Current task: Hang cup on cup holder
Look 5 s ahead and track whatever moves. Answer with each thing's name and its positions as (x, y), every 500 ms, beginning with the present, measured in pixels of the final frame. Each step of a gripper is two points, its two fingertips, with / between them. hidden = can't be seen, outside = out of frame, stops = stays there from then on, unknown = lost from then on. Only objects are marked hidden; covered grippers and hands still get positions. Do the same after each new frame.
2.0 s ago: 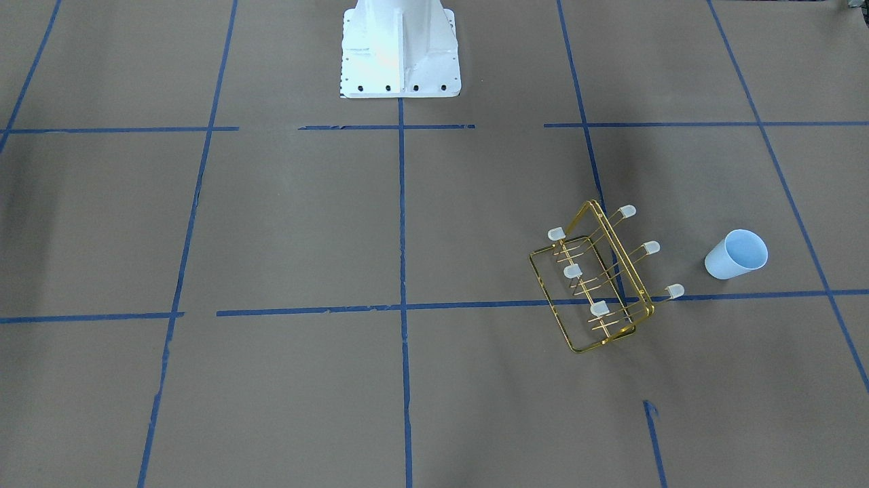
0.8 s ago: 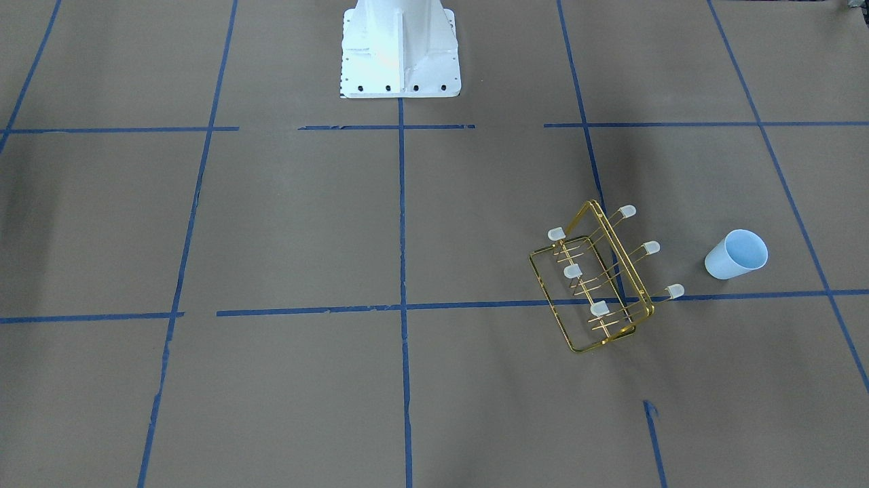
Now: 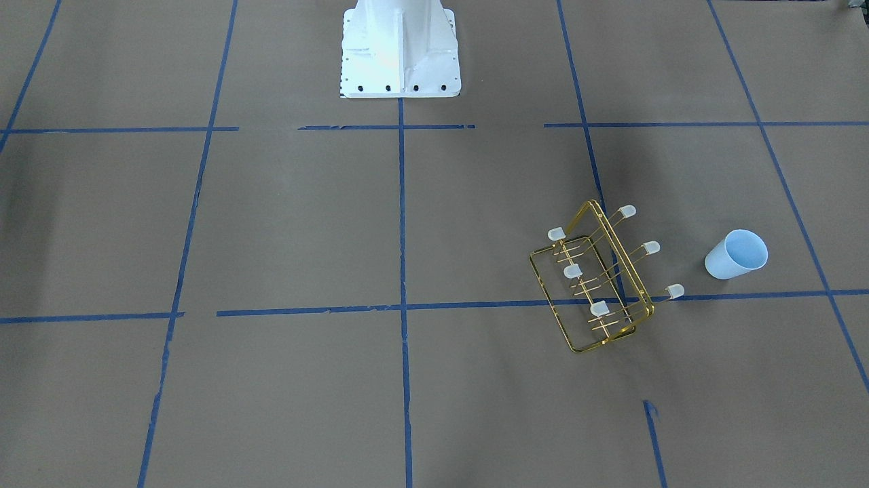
robot's left gripper: outside outside outside outside (868, 225)/(811, 221) (839, 214)/(788, 216) (821, 209)/(774, 214) (805, 212)/(760, 219) (780, 214)/(736, 223) (757, 224)/(713, 233) (750, 230)/(707, 240)

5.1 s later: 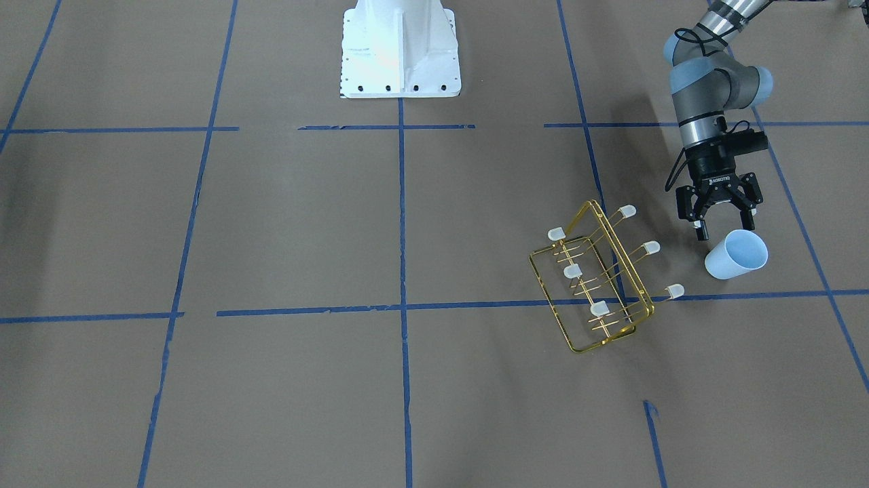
light blue cup: (736, 255) (740, 256) (741, 257) (743, 258) (744, 260) (745, 261) (746, 262) (754, 243) (762, 225) (769, 212) (775, 202)
robot's left gripper: (749, 231)/(706, 241) (756, 237)/(714, 247) (758, 251)/(716, 261) (762, 259)/(721, 270) (763, 268)/(723, 280) (761, 273)/(723, 284) (758, 277)/(729, 285) (776, 257)/(739, 264) (796, 238)/(751, 247) (797, 229)/(749, 238) (806, 216)/(764, 229)

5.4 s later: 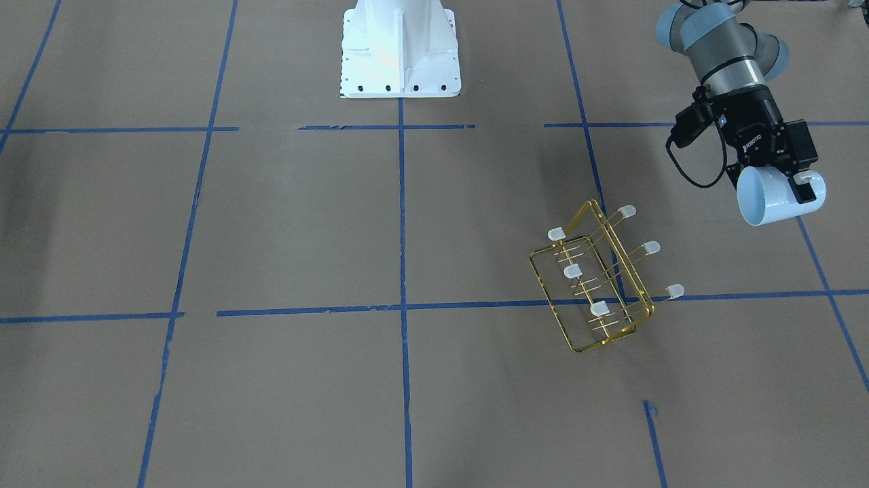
light blue cup: (779, 195) (748, 193) (716, 191) (685, 189) (661, 193) (643, 199) (633, 206) (626, 214) (618, 223) stops
robot's left gripper: (806, 204)/(776, 219) (768, 195)/(759, 209) (723, 185)/(731, 197) (687, 195)/(703, 204) (656, 200)/(674, 209) (642, 207)/(662, 215) (630, 213)/(651, 220) (623, 217)/(644, 224) (618, 218)/(641, 225) (613, 213)/(641, 223) (623, 205)/(649, 217)

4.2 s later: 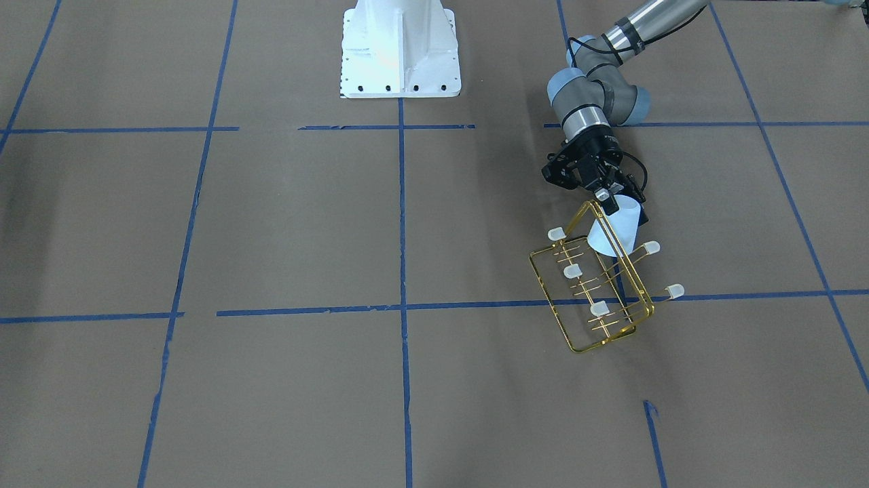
robot's left gripper: (614, 214)/(642, 224) (615, 211)/(643, 221) (635, 197)/(660, 211) (673, 174)/(686, 195) (716, 148)/(701, 180) (717, 158)/(668, 181) (697, 183)/(639, 185) (714, 186)/(654, 177) (764, 189)/(707, 171) (831, 175)/(775, 162) outside/(853, 151)

